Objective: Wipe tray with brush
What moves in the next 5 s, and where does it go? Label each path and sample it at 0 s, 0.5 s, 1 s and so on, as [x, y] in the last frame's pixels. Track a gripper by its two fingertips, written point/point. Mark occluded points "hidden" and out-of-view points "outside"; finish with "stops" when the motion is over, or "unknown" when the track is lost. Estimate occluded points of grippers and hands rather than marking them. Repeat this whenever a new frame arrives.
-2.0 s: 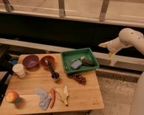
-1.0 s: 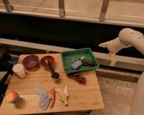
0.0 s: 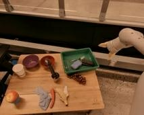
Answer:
robot's right gripper: [101, 47]/[110, 59] [95, 47]/[106, 58] [79, 48]/[92, 55] [72, 53]/[86, 57] [70, 54]/[84, 58] [59, 54]/[73, 56] [54, 57]/[68, 57] [51, 58]/[65, 57] [46, 61]/[59, 58] [43, 65]/[57, 61] [44, 65]/[57, 61]

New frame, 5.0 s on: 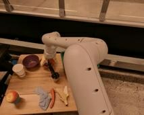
black-handled scoop: [50, 68] [50, 68] [50, 68] [50, 67] [50, 64] [50, 62] [56, 58] [66, 54] [72, 54] [74, 58] [74, 59]
red bowl: [47, 62] [47, 62] [47, 62] [47, 62] [47, 62] [47, 62] [52, 62] stops
robot's right gripper: [44, 65]/[57, 61] [44, 69]/[57, 66] [44, 71]/[57, 68] [48, 72]/[55, 70] [51, 70]/[52, 69] [51, 66]/[52, 66] [58, 61]/[59, 61] [68, 56]/[69, 56] [73, 57]/[74, 57] [75, 60]/[75, 60] [74, 61]/[75, 61]

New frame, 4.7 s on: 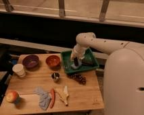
black-handled scoop: [75, 59] [74, 59] [72, 60] [72, 61] [72, 61] [71, 59] [69, 60] [72, 62] [76, 62] [73, 63] [69, 64]
toothbrush with white head: [77, 60] [78, 60] [78, 60] [78, 60] [78, 60] [78, 60] [78, 59] [80, 59] [81, 59] stops
dark rectangular brush: [87, 62] [87, 62] [87, 62] [87, 62] [87, 62] [87, 62] [87, 63] [88, 64] [88, 65] stops
robot's right gripper: [75, 60]/[76, 60] [74, 61]/[75, 61] [72, 60]/[73, 60] [70, 62]/[70, 62] [73, 62]/[73, 62] [70, 59]/[71, 60] [68, 62]/[69, 62] [71, 64]/[72, 64] [75, 62]/[76, 63] [72, 61]/[72, 62] [69, 66]/[70, 66]

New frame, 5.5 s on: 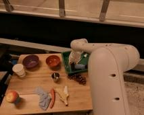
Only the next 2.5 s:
black-handled scoop: [72, 63] [72, 60] [73, 62] [73, 63] [72, 63] [71, 62]
robot's right gripper: [72, 65]/[73, 66] [72, 62]/[73, 62] [67, 64]/[68, 64] [71, 65]/[72, 65] [75, 64]/[75, 64] [71, 63]/[72, 63]

